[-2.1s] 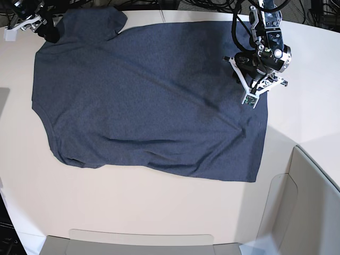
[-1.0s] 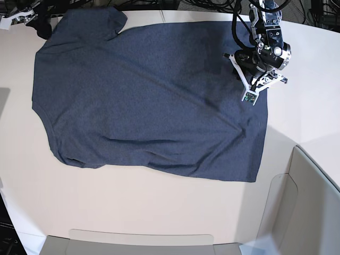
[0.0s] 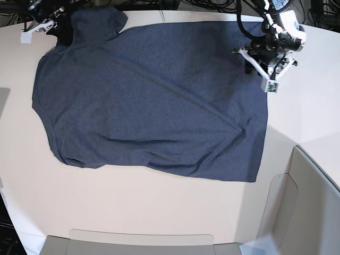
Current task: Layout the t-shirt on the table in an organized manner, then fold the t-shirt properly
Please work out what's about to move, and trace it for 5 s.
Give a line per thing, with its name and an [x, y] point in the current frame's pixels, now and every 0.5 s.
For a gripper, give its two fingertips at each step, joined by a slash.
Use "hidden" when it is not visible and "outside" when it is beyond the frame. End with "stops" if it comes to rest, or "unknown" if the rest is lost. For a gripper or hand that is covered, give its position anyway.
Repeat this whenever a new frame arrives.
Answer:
dark blue t-shirt: [152, 96] [152, 96] [152, 96] [152, 96] [152, 96] [152, 96] [153, 94] [153, 93] [150, 89] [147, 89] [150, 107]
robot's left gripper: [257, 74]/[247, 73] [282, 45]/[272, 49] [274, 31]/[266, 35] [260, 35]/[252, 38] [248, 38]/[242, 40] [246, 36]/[246, 37] [256, 38]/[255, 38] [260, 46]/[259, 46] [259, 30]/[258, 30] [256, 39]/[255, 39] [259, 75]/[258, 75]
robot's right gripper: [76, 36]/[76, 36] [77, 38]/[77, 38] [77, 38]/[77, 38] [77, 38]/[77, 38] [77, 38]/[76, 38] [76, 38]/[76, 38] [69, 37]/[68, 37] [63, 45]/[63, 45] [45, 33]/[44, 33] [42, 41]/[42, 41] [36, 78]/[36, 78]

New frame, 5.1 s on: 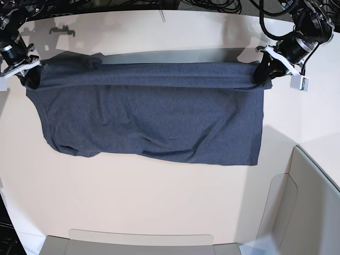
robot's left gripper: [259, 79]/[258, 79] [256, 83]/[255, 83] [257, 84]/[253, 84] [259, 84]/[252, 84] [264, 83]/[257, 83] [272, 93]/[265, 93] [288, 87]/[282, 88] [303, 82]/[295, 83] [301, 74]/[294, 75] [291, 67]/[283, 68] [276, 65]/[267, 69]
robot's right gripper: [39, 82]/[39, 82] [50, 88]/[50, 88] [57, 83]/[56, 83] [68, 99]/[58, 96] [67, 106]/[57, 103] [45, 102]/[35, 98] [41, 82]/[36, 76] [38, 71]/[35, 63] [38, 79]/[35, 71] [40, 85]/[37, 77] [40, 85]/[38, 76]

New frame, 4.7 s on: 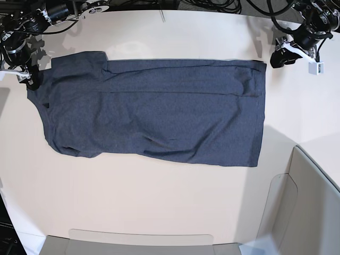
dark blue t-shirt: [151, 108] [151, 108] [151, 108] [151, 102] [152, 79] [151, 73] stops
robot's left gripper: [285, 65]/[275, 67] [273, 68]/[265, 71] [256, 75]/[249, 77] [259, 71]/[258, 72] [268, 39]/[267, 39] [271, 40]/[267, 40] [275, 45]/[266, 46] [294, 55]/[284, 55] [240, 54]/[239, 54] [242, 54]/[242, 54] [245, 56]/[245, 55]
robot's right gripper: [40, 85]/[37, 77] [41, 85]/[38, 76] [41, 82]/[39, 75] [40, 67]/[40, 67] [33, 42]/[33, 42] [33, 42]/[32, 39] [29, 45]/[26, 39] [12, 50]/[11, 45] [41, 71]/[41, 71] [54, 55]/[54, 55] [71, 51]/[70, 51]

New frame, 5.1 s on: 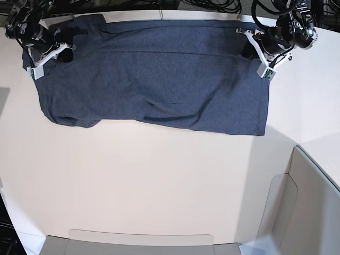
robot's left gripper: [246, 55]/[245, 55] [249, 55]/[248, 55] [253, 55]/[253, 55] [253, 55]/[253, 55] [257, 77]/[255, 76] [255, 73]/[251, 71] [254, 72]/[250, 71] [254, 72]/[250, 70] [254, 68]/[250, 67] [255, 73]/[250, 71] [253, 78]/[249, 76]
robot's right gripper: [73, 54]/[72, 54] [70, 62]/[70, 61] [44, 71]/[44, 71] [42, 87]/[42, 87] [40, 121]/[40, 121] [78, 137]/[73, 134] [74, 124]/[68, 122] [72, 117]/[72, 117] [38, 127]/[37, 127] [45, 116]/[45, 116] [73, 129]/[66, 128]

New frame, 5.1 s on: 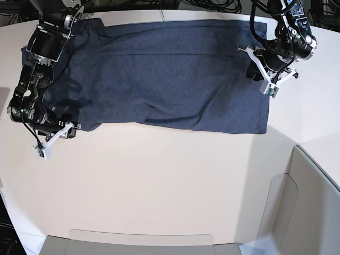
robot's left gripper: [253, 78]/[249, 76] [253, 74]/[249, 73] [253, 74]/[249, 72] [254, 72]/[249, 70] [252, 69]/[248, 67] [251, 67]/[247, 65] [252, 67]/[248, 66] [252, 67]/[248, 66] [252, 67]/[248, 66] [251, 67]/[247, 66] [251, 64]/[247, 63]
robot's right gripper: [76, 129]/[68, 128] [87, 125]/[78, 125] [67, 126]/[66, 126] [79, 85]/[78, 85] [101, 75]/[100, 75] [89, 117]/[89, 117] [108, 76]/[108, 76] [128, 82]/[106, 97] [95, 127]/[81, 126] [104, 114]/[96, 111] [105, 106]/[98, 103]

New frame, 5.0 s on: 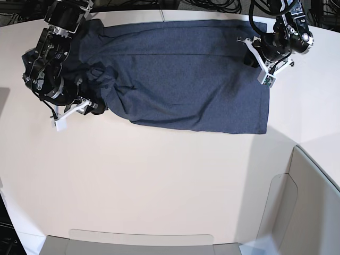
robot's right gripper: [105, 106]/[98, 103] [98, 126]/[98, 125] [108, 122]/[102, 120] [110, 113]/[100, 108] [110, 106]/[108, 105] [104, 143]/[101, 142] [109, 125]/[100, 122] [110, 123]/[101, 119] [110, 119]/[101, 116] [111, 115]/[102, 112] [115, 96]/[107, 93]

